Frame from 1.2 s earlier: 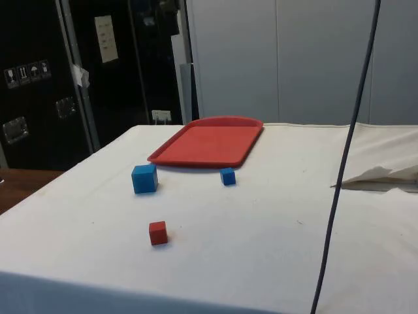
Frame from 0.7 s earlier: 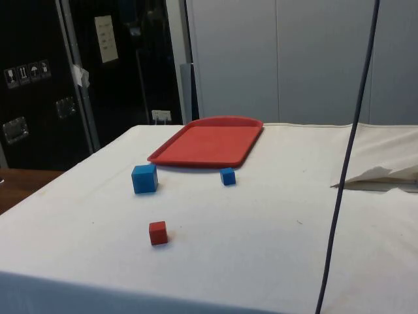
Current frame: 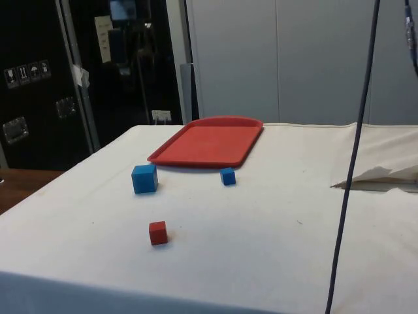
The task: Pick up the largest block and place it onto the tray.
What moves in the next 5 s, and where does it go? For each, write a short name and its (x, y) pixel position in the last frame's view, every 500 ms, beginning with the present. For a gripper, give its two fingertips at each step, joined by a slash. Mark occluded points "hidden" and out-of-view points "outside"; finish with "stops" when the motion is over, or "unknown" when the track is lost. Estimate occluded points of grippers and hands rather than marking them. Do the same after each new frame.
large blue block: (145, 179) (145, 179) (145, 179) (145, 179) (145, 179) (145, 179) (145, 178) (145, 177) (144, 166) (142, 154) (147, 144)
robot gripper: (125, 73)/(138, 63) (120, 99)/(133, 86) (124, 124)/(136, 109) (130, 146)/(140, 129) (135, 159)/(144, 141) (140, 172)/(147, 153) (142, 178)/(147, 162) (144, 184)/(148, 171) (143, 172)/(147, 160) (141, 160)/(146, 148) (146, 149)/(150, 138)

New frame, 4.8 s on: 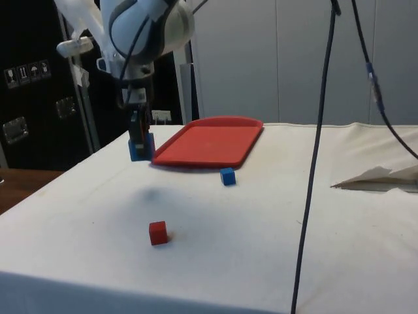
large blue block: (142, 147) (154, 139) (167, 130) (179, 122) (189, 125) (199, 128) (203, 137) (204, 140) stops
robot gripper: (140, 152)/(145, 141) (153, 143)/(157, 133) (166, 135)/(169, 125) (179, 126)/(182, 117) (189, 129)/(191, 120) (199, 132)/(200, 124) (202, 141)/(203, 132) (202, 144)/(205, 132) (201, 137)/(205, 124) (199, 127)/(205, 115) (194, 117)/(200, 106)

